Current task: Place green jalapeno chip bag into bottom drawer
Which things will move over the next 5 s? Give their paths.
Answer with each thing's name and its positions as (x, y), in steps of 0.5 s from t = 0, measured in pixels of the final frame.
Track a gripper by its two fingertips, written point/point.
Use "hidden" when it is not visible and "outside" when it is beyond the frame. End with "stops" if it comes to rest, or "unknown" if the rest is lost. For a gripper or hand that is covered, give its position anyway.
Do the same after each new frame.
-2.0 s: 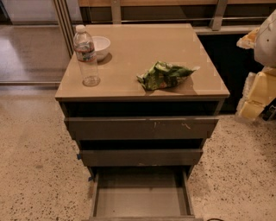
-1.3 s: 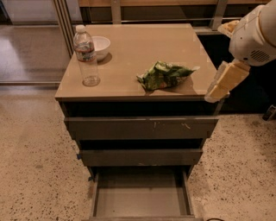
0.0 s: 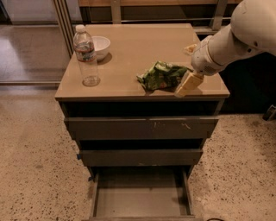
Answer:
green jalapeno chip bag: (166, 76) (165, 75) (165, 77) (167, 86) (171, 107) (173, 126) (172, 142) (172, 158) (170, 171) (167, 182) (165, 193)
robot gripper: (184, 50)/(178, 94) (184, 62)/(182, 79) (185, 67)/(183, 74) (187, 73)/(185, 81) (193, 89)/(191, 97) (196, 105)/(194, 113) (192, 122)/(192, 129) (189, 139)/(189, 146) (186, 152)/(187, 159) (184, 164)/(184, 170) (181, 175)/(181, 181)

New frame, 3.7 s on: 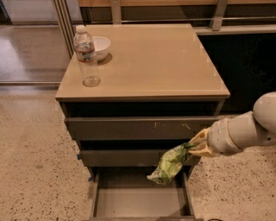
green jalapeno chip bag: (171, 163) (169, 174) (166, 185) (163, 195) (158, 200) (154, 205) (152, 205) (149, 203) (146, 198) stops
robot gripper: (188, 145)/(188, 151) (185, 156)/(186, 162) (183, 168)/(183, 174) (179, 178)/(179, 183) (172, 184)/(172, 190) (167, 191)/(168, 196) (165, 192)/(165, 197) (161, 190)/(162, 195) (157, 186)/(158, 190) (155, 185)/(156, 189) (154, 185)/(155, 189)

